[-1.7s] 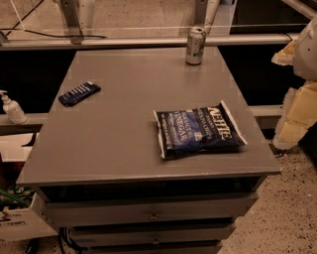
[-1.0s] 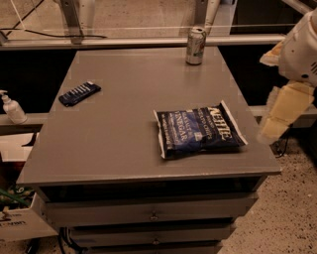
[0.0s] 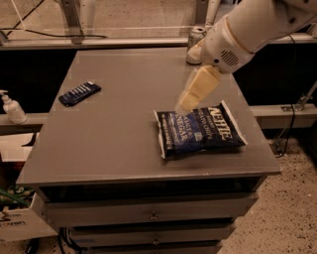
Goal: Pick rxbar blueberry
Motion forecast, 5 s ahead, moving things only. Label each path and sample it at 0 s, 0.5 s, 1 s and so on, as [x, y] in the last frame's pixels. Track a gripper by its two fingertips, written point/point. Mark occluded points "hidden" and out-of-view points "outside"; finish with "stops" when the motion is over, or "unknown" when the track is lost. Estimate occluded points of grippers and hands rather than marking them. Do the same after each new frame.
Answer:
robot gripper: [181, 112]/[189, 82] [160, 109]/[169, 80] [149, 108]/[158, 80] [142, 107]/[148, 81] [131, 107]/[137, 83] [115, 106]/[121, 84] [99, 107]/[105, 85] [86, 108]/[92, 86] [77, 108]/[85, 86] [77, 104]/[84, 87] [78, 105]/[85, 87]

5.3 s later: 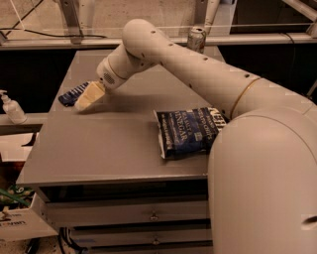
dark blue snack bar: [79, 94] [79, 93] [74, 94] [71, 94] [75, 92] [84, 90] [94, 89] [94, 91] [94, 92] [98, 102] [98, 102]
robot gripper: [79, 108]/[87, 87] [83, 101]/[87, 87] [86, 95]/[88, 86] [88, 87]/[88, 82] [89, 78]/[89, 75] [94, 73]/[95, 70] [102, 70]/[102, 67] [103, 73]/[104, 70] [108, 78]/[108, 75] [101, 92]/[108, 80] [97, 102]/[105, 84]

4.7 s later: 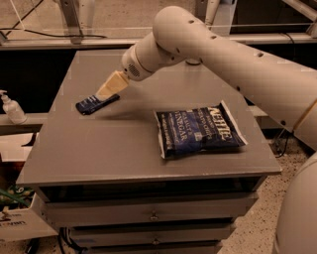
dark blue snack bar: [98, 102] [98, 102] [98, 102] [99, 100] [100, 100] [99, 102] [98, 106] [100, 108] stops
robot gripper: [99, 98]/[107, 81] [96, 104]/[104, 86] [91, 109]/[99, 90] [94, 106]/[100, 93] [97, 104]/[101, 95] [100, 99]/[103, 94] [104, 94]/[105, 91] [105, 90]/[107, 88] [106, 84]/[108, 82] [108, 83]/[110, 80] [106, 91]/[110, 86]

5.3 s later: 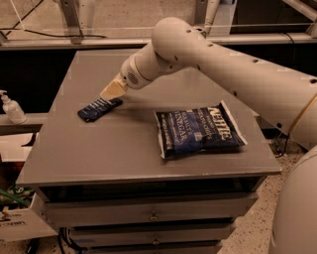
dark blue snack bar: [100, 108] [100, 108] [100, 107] [100, 105] [101, 105] [94, 102] [91, 107] [95, 102] [102, 93] [105, 88] [105, 81]
robot gripper: [104, 98]/[109, 89] [97, 111]/[106, 93] [98, 118]/[106, 97] [100, 114]/[106, 97] [102, 112]/[107, 97] [109, 99]/[110, 94] [107, 97]/[108, 93] [108, 88]/[109, 85] [108, 75]/[109, 72] [105, 69]/[106, 66] [102, 62]/[103, 60]

